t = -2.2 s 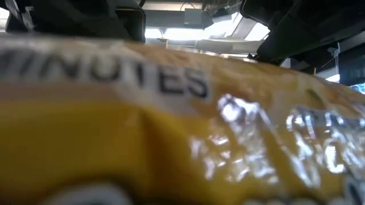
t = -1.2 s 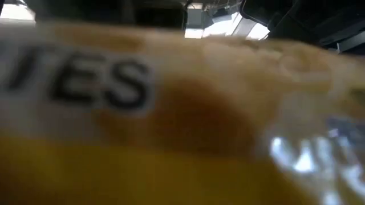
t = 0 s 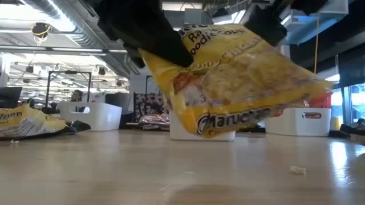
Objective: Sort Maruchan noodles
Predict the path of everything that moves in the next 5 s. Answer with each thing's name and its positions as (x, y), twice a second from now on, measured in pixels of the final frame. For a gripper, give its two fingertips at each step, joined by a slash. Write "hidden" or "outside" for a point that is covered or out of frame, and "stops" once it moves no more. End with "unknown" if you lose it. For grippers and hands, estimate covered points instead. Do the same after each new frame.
yellow Maruchan ramen packet: (228, 80) (222, 75) (209, 72) (205, 75) (204, 77) (203, 82) (204, 56) (204, 46) (203, 78) (205, 91) (205, 101)
robot's left gripper: (189, 64)/(189, 63) (193, 65)/(193, 65) (185, 60)/(185, 60) (184, 61)/(184, 61) (183, 60)/(183, 60) (169, 59)/(164, 57) (111, 26)/(97, 16) (127, 47)/(117, 37) (131, 41)/(121, 31) stops
robot's right gripper: outside/(233, 31) outside (207, 17)/(201, 41) (205, 63)/(199, 81) (204, 83)/(200, 92) (206, 86)/(203, 90) (216, 37)/(213, 44) (203, 54)/(202, 57) (202, 79)/(202, 81) (204, 93)/(204, 95) (206, 107)/(205, 108)

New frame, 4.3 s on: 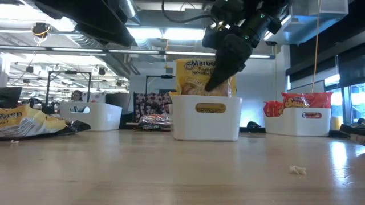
yellow Maruchan ramen packet: (205, 87) (205, 97) (204, 107) (204, 111) stops
yellow Maruchan ramen packet: (24, 122) (24, 122) (24, 122) (24, 122) (24, 122) (24, 122) (24, 122) (24, 122) (25, 124) (62, 126) (107, 130)
robot's left gripper: (131, 41)/(121, 31) (132, 40)/(121, 30) (132, 39)/(121, 29) (131, 39)/(120, 28) (132, 40)/(121, 29) (144, 32)/(136, 19) (166, 26)/(161, 4) (36, 75)/(41, 75) (2, 111)/(8, 117) (43, 123)/(41, 124) (102, 122)/(87, 122)
robot's right gripper: (206, 87)/(206, 88) (207, 104)/(206, 105) (206, 107)/(206, 108) (208, 96)/(209, 98) (214, 71)/(212, 74) (261, 71)/(251, 76) outside/(270, 30) outside/(250, 29) outside/(245, 6) outside/(252, 2) outside/(265, 19)

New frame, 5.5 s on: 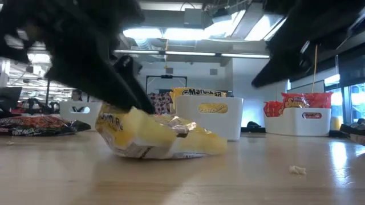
yellow Maruchan ramen packet: (157, 134) (162, 132) (151, 128) (155, 128) (165, 129) (171, 129) (174, 112) (176, 91) (186, 58) (212, 26) (212, 54)
robot's left gripper: (153, 110)/(137, 108) (113, 116)/(90, 116) (114, 146)/(92, 156) (119, 144)/(101, 152) (124, 141)/(107, 147) (126, 139)/(109, 145) (138, 131)/(122, 134) (106, 105)/(88, 102) (79, 104)/(54, 101) (88, 104)/(68, 102) (91, 103)/(73, 101)
robot's right gripper: (266, 48)/(255, 81) (215, 107)/(224, 135) (202, 105)/(210, 144) (201, 84)/(207, 133) (160, 93)/(175, 138) (155, 96)/(168, 132) (157, 104)/(167, 131) (158, 94)/(162, 114) (182, 33)/(180, 55) (212, 15)/(211, 23) (212, 41)/(209, 44)

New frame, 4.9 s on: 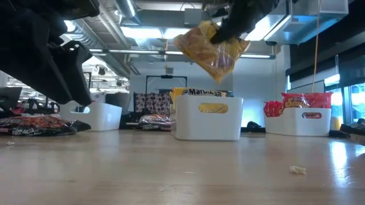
yellow Maruchan ramen packet: (212, 51) (212, 65) (211, 80) (215, 96) (217, 108) (213, 112) stops
robot's left gripper: (90, 104)/(70, 102) (95, 101)/(77, 98) (99, 100)/(82, 98) (97, 101)/(80, 98) (99, 100)/(81, 97) (102, 99)/(85, 96) (102, 99)/(85, 96) (102, 99)/(85, 96) (129, 101)/(127, 98) (156, 118)/(162, 120) (169, 113)/(175, 116)
robot's right gripper: (212, 38)/(209, 41) (210, 65)/(207, 66) (214, 65)/(210, 67) (216, 87)/(211, 87) (218, 102)/(212, 102) (212, 108)/(206, 108) (208, 99)/(200, 101) (235, 71)/(225, 74) (275, 81)/(266, 83) (264, 108)/(259, 106) (245, 110)/(244, 106)

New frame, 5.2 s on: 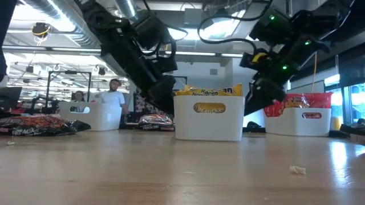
black and orange fire noodle packet: (39, 125) (39, 125) (39, 125) (39, 125) (54, 126) (72, 127) (80, 127) (102, 127) (123, 127) (148, 129) (163, 130)
robot's left gripper: (171, 113)/(177, 115) (166, 107)/(173, 108) (116, 76)/(122, 69) (53, 100)/(65, 102) (58, 121)/(68, 120) (101, 117)/(102, 111) (104, 95)/(103, 87) (44, 127)/(49, 129) (74, 134)/(67, 130) (108, 148)/(97, 147) (126, 145)/(115, 147)
robot's right gripper: (240, 112)/(241, 108) (241, 105)/(244, 100) (240, 78)/(238, 79) (242, 61)/(238, 63) (241, 56)/(236, 60) (248, 37)/(236, 50) (247, 51)/(234, 68) (246, 55)/(234, 75) (242, 65)/(234, 86) (230, 89)/(229, 112) (203, 103)/(211, 128)

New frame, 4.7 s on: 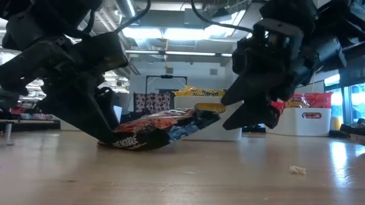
black and orange fire noodle packet: (159, 129) (165, 130) (158, 126) (155, 113) (154, 106) (145, 100) (136, 89) (135, 88) (132, 80) (124, 67) (114, 80)
robot's left gripper: (118, 145)/(107, 146) (131, 142)/(122, 142) (135, 140)/(127, 140) (116, 127)/(103, 118) (143, 37)/(134, 14) (157, 58)/(149, 33) (140, 78)/(129, 57) (140, 90)/(132, 79) (137, 89)/(132, 85) (125, 59)/(122, 56) (113, 74)/(114, 74)
robot's right gripper: (221, 99)/(224, 122) (190, 104)/(200, 130) (161, 103)/(169, 126) (165, 104)/(168, 114) (174, 96)/(174, 103) (157, 92)/(157, 96) (148, 82)/(149, 85) (147, 81)/(148, 83) (151, 73)/(153, 79) (210, 5)/(199, 24) (239, 37)/(229, 49)

